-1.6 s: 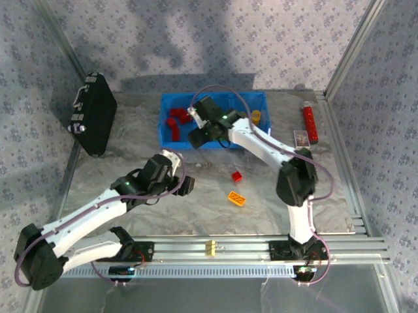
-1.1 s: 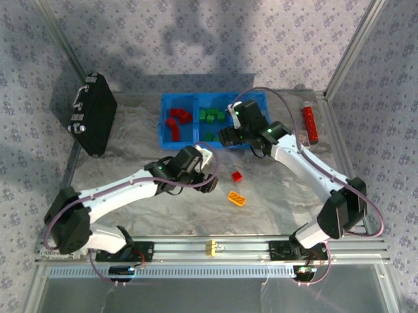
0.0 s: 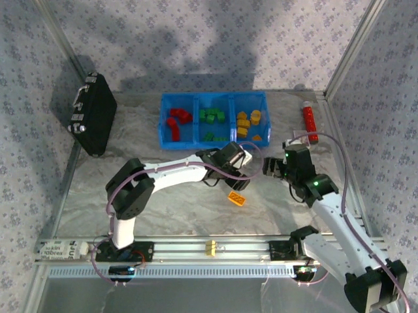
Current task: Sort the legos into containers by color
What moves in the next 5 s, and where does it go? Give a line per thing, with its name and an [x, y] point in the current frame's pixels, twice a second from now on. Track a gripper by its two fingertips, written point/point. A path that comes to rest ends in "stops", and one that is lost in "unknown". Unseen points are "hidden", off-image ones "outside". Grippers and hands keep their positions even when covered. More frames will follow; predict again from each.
robot's left gripper: [230, 170]/[244, 182] [233, 173]/[246, 185] [234, 173]/[246, 184] [234, 176]/[243, 184] [232, 176]/[237, 181] [211, 148]/[217, 152] [180, 134]/[187, 135] [170, 136]/[177, 136] [168, 135]/[184, 135] [167, 131]/[184, 131] [166, 147]/[183, 149]
robot's right gripper: [268, 162]/[290, 164] [273, 172]/[294, 175] [274, 174]/[294, 177] [273, 174]/[294, 178] [272, 173]/[292, 177] [270, 173]/[290, 177] [269, 174]/[289, 177] [268, 174]/[288, 178] [268, 174]/[288, 178] [259, 179]/[280, 180] [237, 192]/[257, 184]

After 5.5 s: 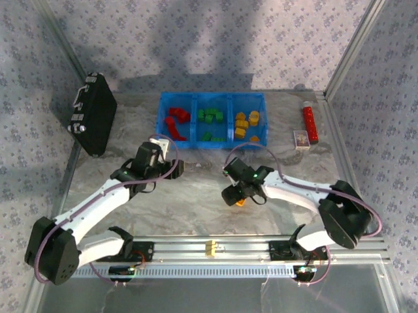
long yellow-orange lego brick: [236, 199] [236, 199] [237, 187] [246, 145] [245, 126] [245, 124] [245, 127] [247, 132] stops
robot's left gripper: [164, 162]/[181, 164] [162, 166]/[179, 168] [160, 170]/[177, 171] [161, 183]/[177, 183] [165, 188]/[181, 189] [166, 189]/[182, 190] [162, 192]/[179, 193] [162, 182]/[179, 184] [159, 168]/[178, 172] [144, 159]/[165, 163] [123, 160]/[149, 161]
robot's right gripper: [228, 197]/[244, 187] [228, 200]/[237, 193] [229, 186]/[235, 182] [240, 140]/[247, 139] [242, 120]/[249, 119] [240, 116]/[246, 116] [237, 117]/[255, 114] [242, 111]/[262, 108] [252, 113]/[274, 111] [268, 123]/[291, 123] [277, 140]/[304, 142]

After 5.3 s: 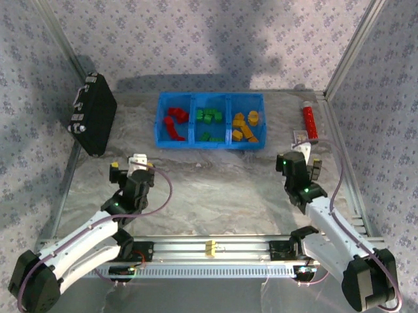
robot's left gripper: [118, 164]/[144, 164] [108, 172]/[134, 169] [100, 173]/[125, 165] [103, 166]/[127, 159] [107, 162]/[131, 156] [117, 156]/[141, 154] [117, 147]/[139, 145] [114, 154]/[136, 150] [120, 149]/[142, 147] stops
robot's right gripper: [286, 156]/[312, 160] [293, 168]/[318, 173] [296, 164]/[321, 172] [294, 157]/[317, 165] [286, 149]/[309, 153] [282, 150]/[305, 152] [283, 148]/[305, 151] [282, 148]/[305, 151] [278, 150]/[299, 150] stops

